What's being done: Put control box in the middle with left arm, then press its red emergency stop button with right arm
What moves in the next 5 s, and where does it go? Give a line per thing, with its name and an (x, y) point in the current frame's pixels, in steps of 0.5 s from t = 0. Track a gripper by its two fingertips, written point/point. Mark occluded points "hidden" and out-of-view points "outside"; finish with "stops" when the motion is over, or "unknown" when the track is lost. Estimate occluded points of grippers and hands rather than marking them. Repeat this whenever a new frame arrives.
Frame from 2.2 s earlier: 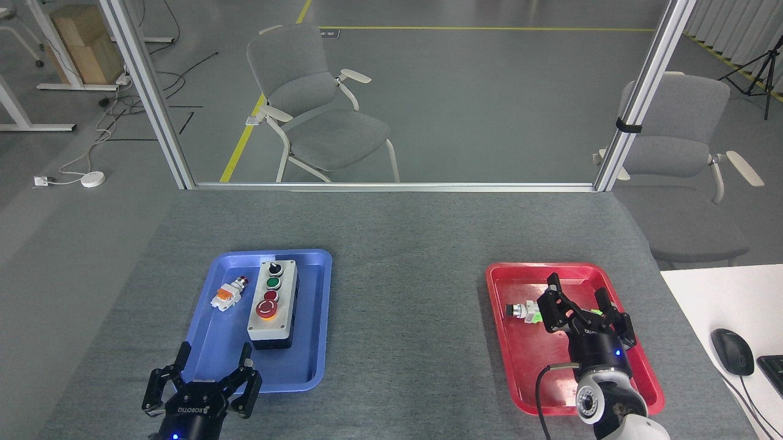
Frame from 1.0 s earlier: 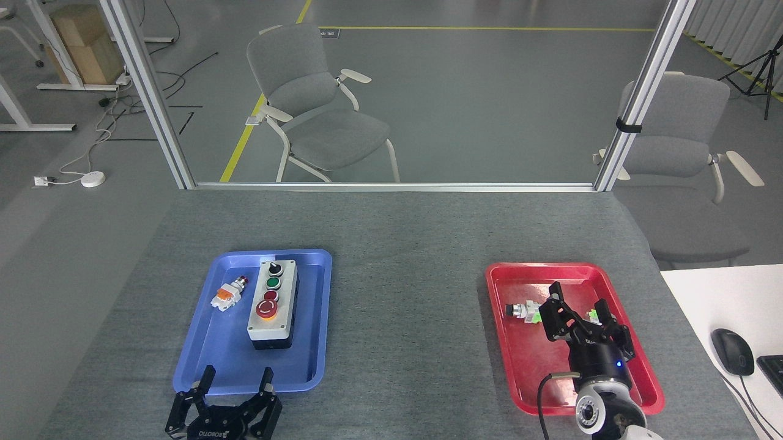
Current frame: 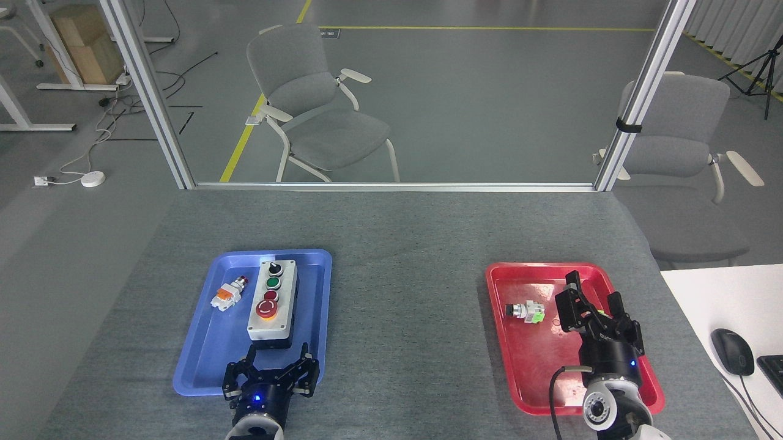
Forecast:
grey control box with buttons: (273, 303) (273, 303) (274, 300) (274, 299) (274, 299) (274, 299) (273, 287) (303, 273) (371, 276) (423, 301) (437, 322)
robot's left gripper: (252, 348)/(300, 344) (252, 336)/(298, 333) (251, 335)/(297, 330) (243, 329)/(288, 324) (243, 322)/(287, 314) (259, 313)/(279, 310) (272, 307)/(272, 307) (279, 288)/(279, 288) (376, 293)/(376, 293) (418, 316)/(418, 316) (418, 333)/(433, 341)
robot's right gripper: (611, 292)/(574, 274) (607, 287)/(566, 274) (612, 291)/(566, 280) (618, 294)/(569, 284) (615, 294)/(566, 284) (608, 295)/(559, 285) (607, 295)/(558, 285) (607, 294)/(558, 285) (606, 293)/(557, 285) (600, 287)/(552, 280) (596, 288)/(549, 282)

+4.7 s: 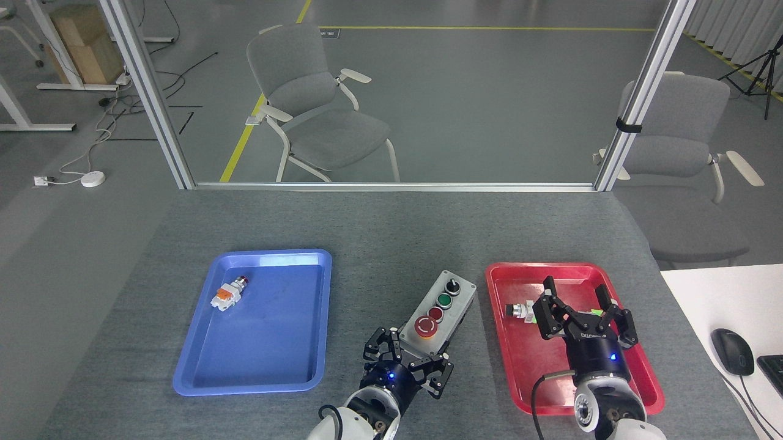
grey control box with buttons: (438, 317) (436, 326) (432, 329) (429, 331) (421, 332) stops
robot's left gripper: (426, 328)/(426, 329) (409, 332)/(436, 346) (399, 333)/(437, 352) (384, 338)/(425, 357) (302, 354)/(346, 373) (186, 339)/(239, 346) (165, 340)/(218, 341) (158, 339)/(212, 339) (140, 330)/(195, 327) stops
robot's right gripper: (597, 286)/(549, 279) (596, 291)/(549, 284) (594, 294)/(547, 288) (587, 291)/(550, 286) (522, 268)/(522, 268) (432, 284)/(432, 284) (404, 317)/(404, 317) (395, 330)/(395, 330) (411, 314)/(401, 317) (486, 275)/(454, 271) (559, 307)/(514, 300)

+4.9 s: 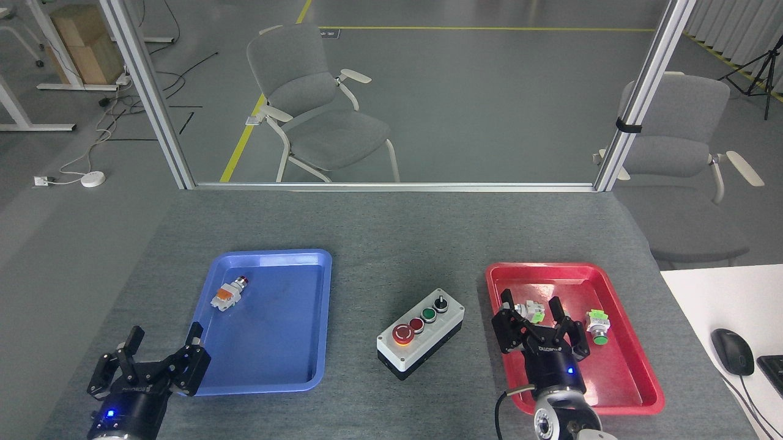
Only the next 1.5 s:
robot's right gripper: (552, 299)/(508, 294) (605, 330)/(556, 319) (606, 336)/(558, 324) (608, 320)/(557, 308)

